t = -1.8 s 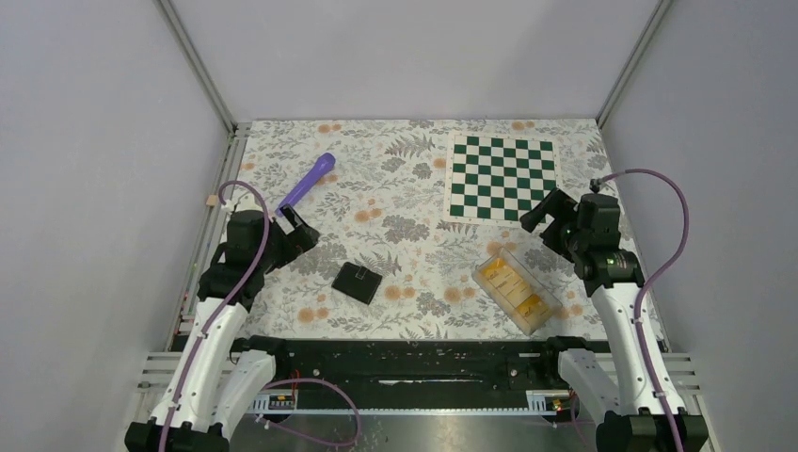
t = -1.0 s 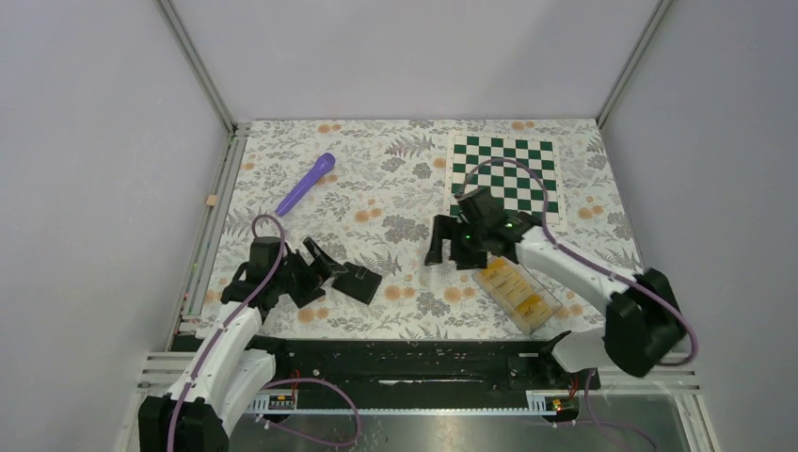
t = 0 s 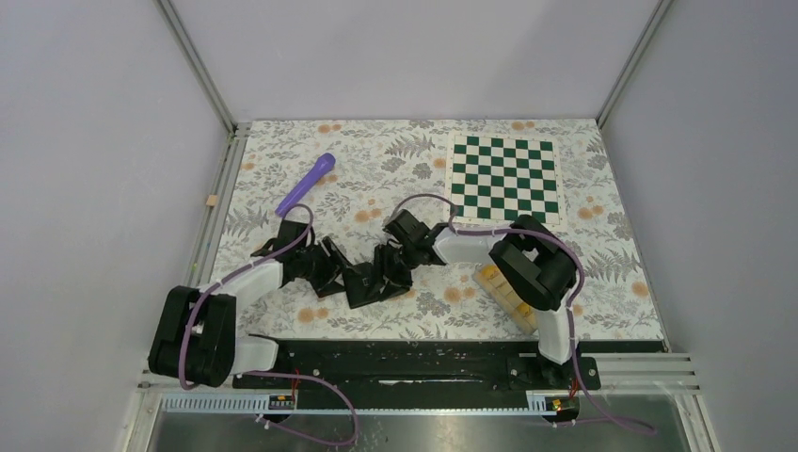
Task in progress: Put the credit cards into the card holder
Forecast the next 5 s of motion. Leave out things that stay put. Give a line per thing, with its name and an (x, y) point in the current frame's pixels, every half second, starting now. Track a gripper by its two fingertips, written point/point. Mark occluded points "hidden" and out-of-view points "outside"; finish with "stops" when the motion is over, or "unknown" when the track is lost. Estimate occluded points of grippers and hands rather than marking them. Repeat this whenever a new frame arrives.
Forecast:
black card holder: (362, 285) (363, 285) (362, 282) (362, 274) (388, 261) (394, 259) (400, 258) (403, 258) (395, 256) (387, 248) (390, 246)
robot's left gripper: (345, 288)/(359, 272) (337, 294)/(356, 281) (350, 294)/(357, 289) (337, 294)/(357, 281) (349, 267)/(379, 269) (378, 267)/(411, 289) (377, 266)/(403, 286) (389, 272)/(392, 274) (398, 269)/(402, 270) (384, 259)/(385, 258) (388, 247)/(388, 246)
robot's right gripper: (367, 295)/(380, 298) (374, 288)/(388, 293) (361, 282)/(371, 288) (365, 278)/(366, 278) (392, 265)/(393, 265) (401, 271)/(402, 271) (400, 271)/(401, 272) (394, 262)/(405, 274) (422, 247)/(441, 268) (409, 242)/(418, 261) (389, 233)/(389, 240)

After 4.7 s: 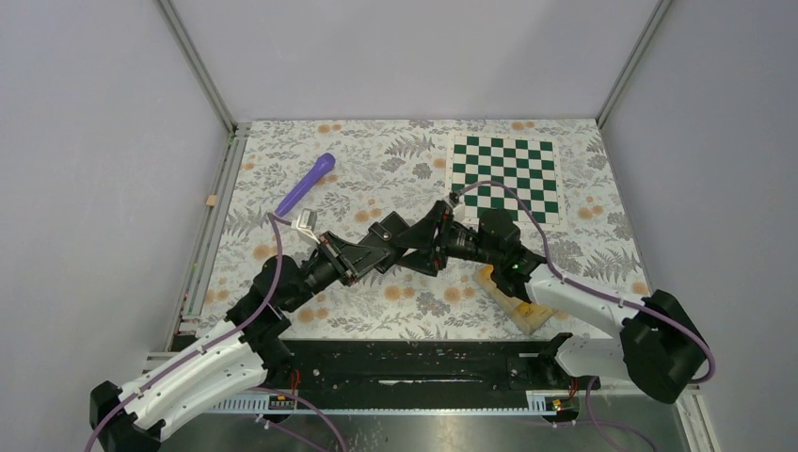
black card holder: (387, 242) (394, 250) (401, 258) (406, 272) (411, 286) (414, 291) (416, 296) (416, 297) (418, 297) (420, 296) (425, 300)
robot's left gripper: (388, 251)/(388, 249) (386, 251)/(386, 244) (368, 245)/(395, 240) (375, 274)/(404, 290) (384, 274)/(406, 285) (387, 276)/(394, 278) (371, 275)/(393, 279) (397, 287)/(414, 297) (403, 288)/(414, 294) (413, 292)/(416, 293) (387, 290)/(389, 290)
robot's right gripper: (391, 240)/(396, 259) (393, 238)/(393, 239) (404, 256)/(405, 257) (412, 278)/(413, 279) (413, 283)/(414, 284) (414, 287)/(415, 288) (418, 293)/(419, 293) (417, 291)/(418, 292) (419, 292)/(420, 293) (423, 292)/(424, 293) (423, 298)/(424, 299)

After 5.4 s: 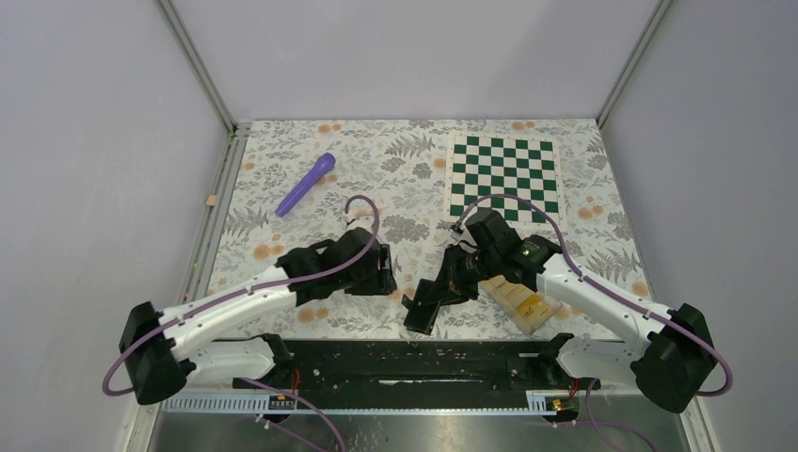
black card holder: (424, 307) (424, 308) (425, 308) (406, 300) (390, 290) (394, 300) (403, 319) (398, 310) (404, 303) (403, 302) (411, 298)
robot's left gripper: (373, 285)/(395, 285) (394, 294)/(412, 295) (404, 302)/(413, 303) (399, 302)/(401, 302) (383, 281)/(384, 282) (387, 288)/(388, 288) (394, 297)/(395, 297) (392, 284)/(393, 284) (393, 275)/(394, 275) (399, 275)/(400, 275) (381, 264)/(401, 270)
robot's right gripper: (426, 302)/(427, 303) (426, 304)/(427, 305) (426, 304)/(427, 304) (420, 300)/(433, 306) (413, 284)/(440, 289) (422, 286)/(441, 273) (404, 292)/(413, 273) (400, 307)/(405, 293) (399, 313)/(405, 301) (400, 298)/(408, 290) (409, 290)/(409, 290)

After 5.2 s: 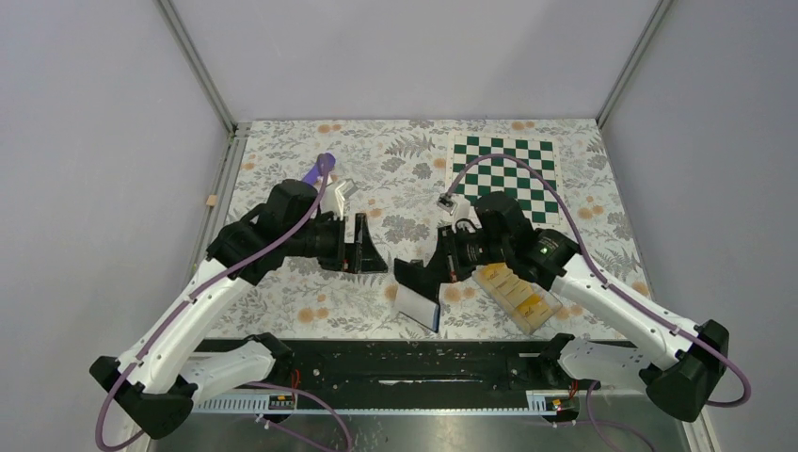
black card holder: (418, 295) (413, 296) (408, 289) (409, 287) (410, 286) (408, 287) (405, 286) stops
robot's left gripper: (363, 264)/(387, 267) (352, 290)/(377, 288) (365, 294)/(386, 295) (368, 298)/(385, 299) (370, 294)/(387, 297) (373, 288)/(393, 291) (377, 283)/(395, 287) (358, 272)/(384, 272) (350, 277)/(379, 279) (356, 292)/(383, 295) (359, 288)/(386, 291)
robot's right gripper: (421, 278)/(421, 278) (417, 277)/(417, 277) (410, 272)/(410, 272) (410, 270)/(410, 270) (410, 271)/(410, 271) (409, 277)/(409, 277) (405, 270)/(405, 270) stops

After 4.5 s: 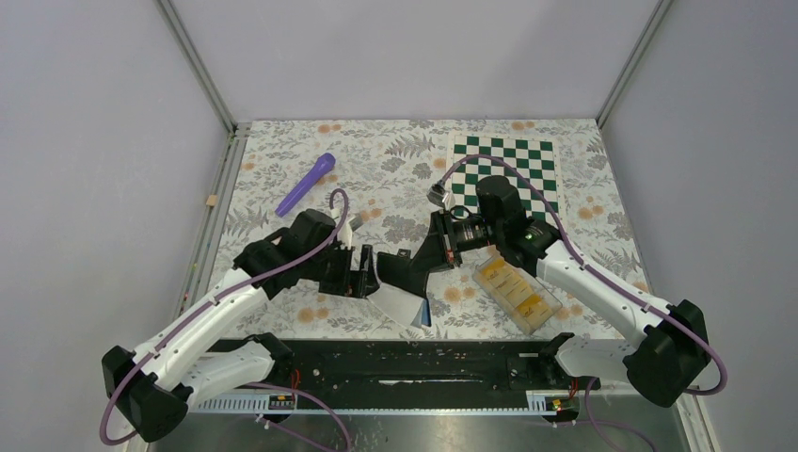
black card holder: (401, 288) (401, 288) (401, 288) (404, 288) (407, 288) (406, 288) (405, 288) (404, 286) (402, 283) (401, 279) (404, 262)
robot's left gripper: (355, 292)/(382, 295) (359, 289)/(386, 291) (362, 289)/(387, 291) (357, 289)/(383, 291) (361, 287)/(387, 289) (371, 288)/(392, 292) (354, 293)/(379, 295) (362, 291)/(387, 293) (372, 292)/(393, 294) (369, 295)/(390, 296) (364, 301)/(385, 299)
robot's right gripper: (406, 271)/(406, 271) (405, 269)/(405, 269) (405, 270)/(405, 270) (408, 269)/(408, 269) (408, 270)/(408, 270) (408, 271)/(408, 271) (408, 272)/(408, 272) (408, 272)/(408, 272) (404, 266)/(404, 266) (405, 263)/(405, 263) (411, 244)/(411, 244)

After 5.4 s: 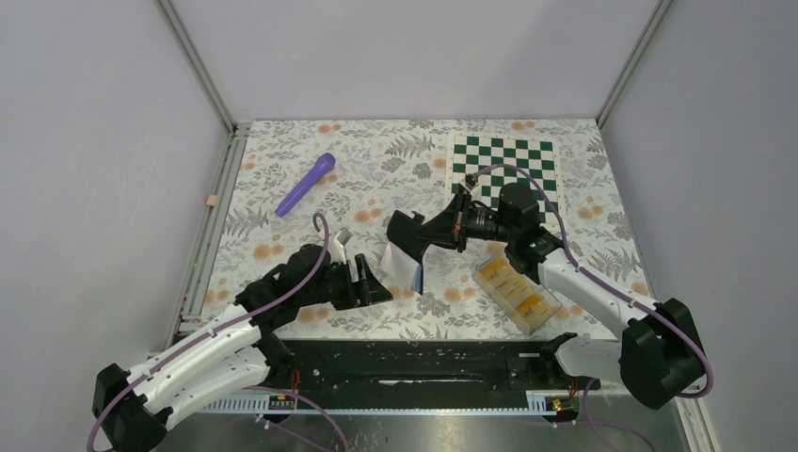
black card holder: (405, 251) (406, 250) (409, 250) (414, 255) (416, 257) (417, 258) (419, 261) (419, 269) (421, 280) (419, 280) (415, 273)
robot's left gripper: (371, 299)/(391, 295) (381, 293)/(404, 290) (379, 281)/(402, 276) (393, 271)/(421, 276) (397, 283)/(423, 292) (397, 284)/(419, 292) (390, 278)/(410, 284) (377, 265)/(400, 269) (377, 258)/(410, 264) (384, 270)/(415, 274) (383, 266)/(408, 272)
robot's right gripper: (413, 233)/(413, 233) (416, 231)/(416, 231) (418, 232)/(418, 232) (420, 236)/(420, 236) (421, 240)/(421, 240) (421, 240)/(421, 240) (421, 241)/(421, 241) (422, 249)/(422, 249) (422, 259)/(422, 259) stops

